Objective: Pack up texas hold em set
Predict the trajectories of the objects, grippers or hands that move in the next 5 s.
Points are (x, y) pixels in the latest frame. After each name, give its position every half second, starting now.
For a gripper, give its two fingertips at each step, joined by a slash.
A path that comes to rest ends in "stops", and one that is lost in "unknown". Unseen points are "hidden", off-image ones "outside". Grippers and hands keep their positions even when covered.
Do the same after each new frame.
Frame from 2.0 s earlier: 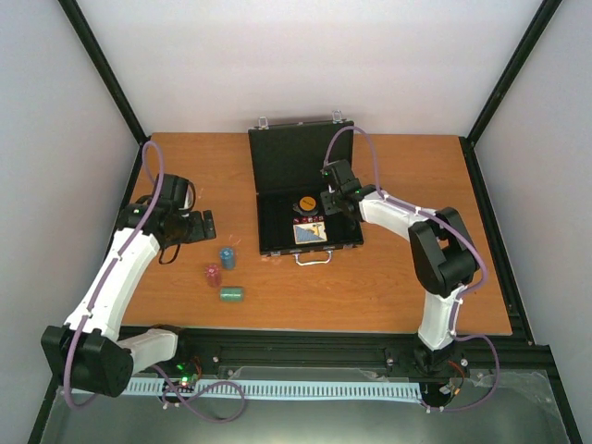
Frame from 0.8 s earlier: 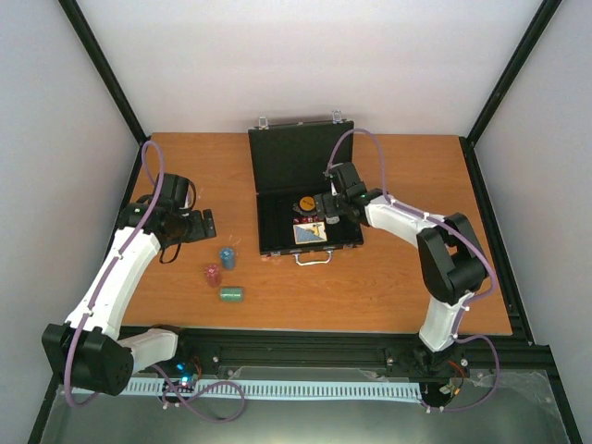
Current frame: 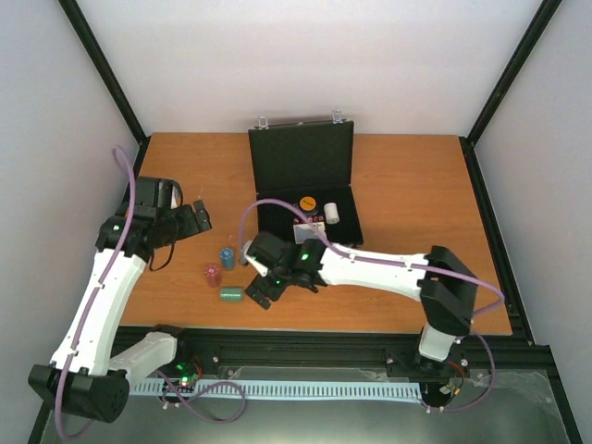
green chip stack: (231, 294) (231, 294) hidden hidden hidden hidden hidden (346, 201) (349, 204) (349, 205) (344, 207)
robot's right gripper: (252, 295)/(273, 266) (232, 310)/(246, 279) (227, 313)/(237, 283) (229, 303)/(233, 291) (252, 273)/(259, 263) (320, 199)/(331, 196) (343, 196)/(354, 195) (341, 200)/(352, 198) (342, 204)/(353, 202) (342, 206)/(353, 205) (335, 202)/(356, 199)

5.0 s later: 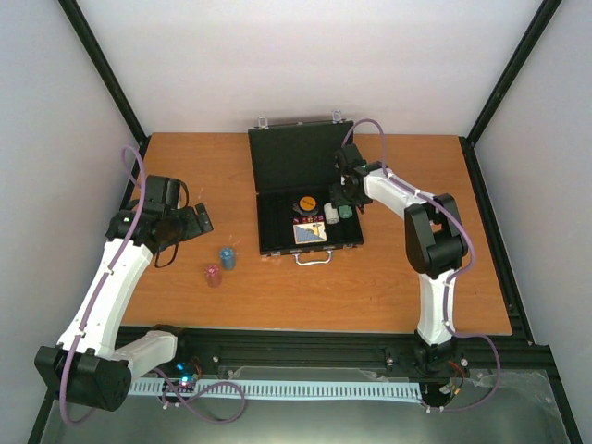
blue chip stack: (227, 258) (227, 258) (227, 258) (227, 258) (228, 257) hidden hidden hidden hidden (268, 217) (268, 217)
robot's left gripper: (172, 235)/(207, 220) (169, 235)/(204, 220) (165, 238)/(200, 223) (167, 244)/(201, 229) (167, 246)/(202, 230) (167, 246)/(202, 231) (169, 246)/(203, 232) (170, 245)/(205, 231) (170, 245)/(205, 231) (170, 243)/(205, 229) (155, 241)/(190, 222)
robot's right gripper: (335, 202)/(357, 199) (282, 213)/(313, 203) (220, 247)/(249, 233) (211, 260)/(236, 248) (222, 261)/(233, 256) (230, 249)/(240, 243) (258, 202)/(269, 196) (259, 206)/(269, 199) (260, 219)/(278, 205) (249, 209)/(275, 190) (213, 272)/(234, 245)

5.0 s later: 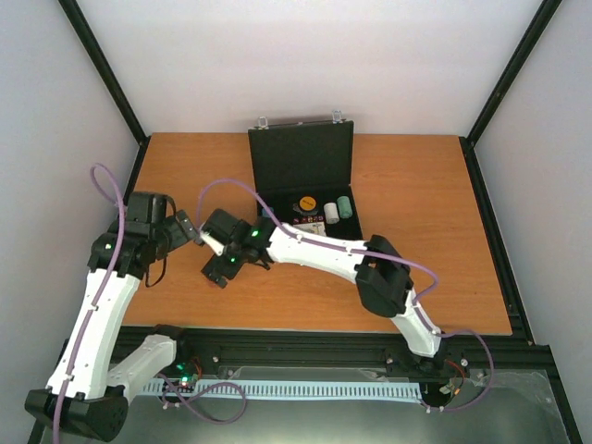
robot's left gripper: (154, 243)/(189, 224) (146, 254)/(182, 233) (146, 255)/(182, 235) (149, 254)/(184, 234) (156, 250)/(191, 231) (159, 249)/(193, 231) (163, 246)/(197, 229) (165, 246)/(198, 228) (167, 238)/(201, 221) (184, 184)/(213, 165) (208, 156)/(216, 146)
robot's right gripper: (210, 276)/(230, 249) (201, 285)/(220, 260) (211, 276)/(219, 267) (254, 214)/(264, 207) (266, 210)/(275, 202) (277, 205)/(286, 198) (276, 215)/(289, 205) (280, 216)/(297, 203) (285, 208)/(313, 191) (319, 184)/(352, 173) (347, 172)/(382, 168)

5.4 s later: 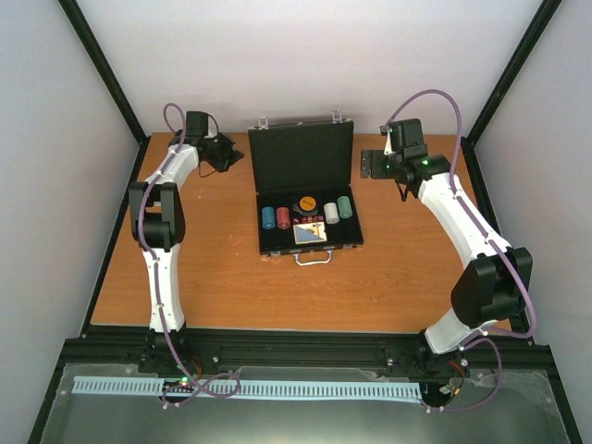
black poker case: (304, 189) (309, 192) (316, 213) (317, 221) (317, 221) (317, 221) (313, 223) (292, 232) (288, 234) stops
robot's left gripper: (244, 155)/(244, 155) (263, 143)/(263, 143) (271, 168)/(271, 168) (267, 173)/(267, 173) (265, 163)/(265, 163) (252, 180)/(252, 180) (246, 183)/(246, 183) (244, 177)/(244, 177) (245, 190)/(245, 190) (244, 209)/(244, 209) (244, 201)/(244, 201)
robot's right gripper: (363, 162)/(398, 162) (360, 171)/(393, 171) (367, 166)/(402, 167) (365, 169)/(398, 170) (351, 183)/(380, 192) (346, 183)/(373, 192) (333, 177)/(355, 187) (308, 179)/(327, 189) (316, 162)/(339, 167) (297, 225)/(317, 223) (284, 269)/(299, 269)

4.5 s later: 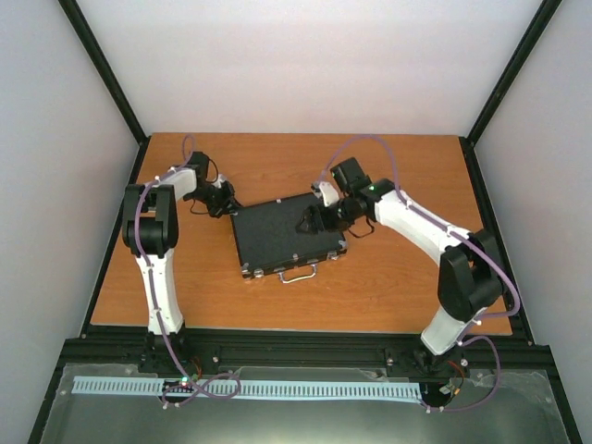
robot's left gripper: (244, 209)/(244, 209) (244, 201)/(244, 201) (245, 198)/(245, 198) stops
robot's right gripper: (298, 229)/(317, 227) (282, 271)/(297, 271) (258, 268)/(268, 271) (253, 272)/(261, 275) (262, 291)/(267, 292) (276, 299)/(279, 299) (263, 284)/(265, 284) (266, 283)/(267, 283) (261, 281)/(262, 281) (259, 281)/(259, 281) (253, 275)/(253, 275)

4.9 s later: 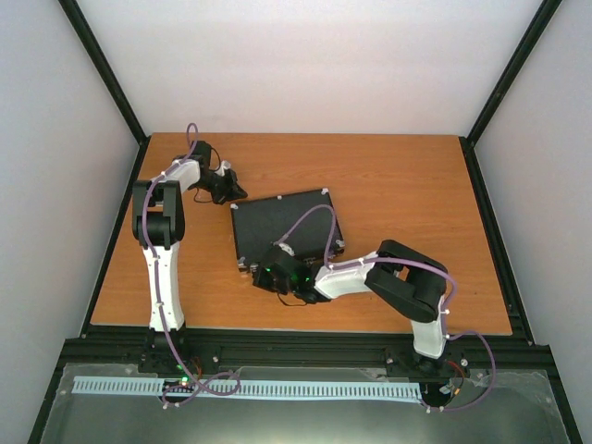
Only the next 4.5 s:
robot's right gripper: (254, 275)/(254, 275) (272, 284)/(272, 284) (261, 287)/(261, 287) (258, 285)/(258, 285) (259, 282)/(259, 282) (259, 277)/(259, 277) (254, 275)/(254, 275) (260, 281)/(260, 281) (251, 279)/(251, 279) (252, 276)/(252, 276)

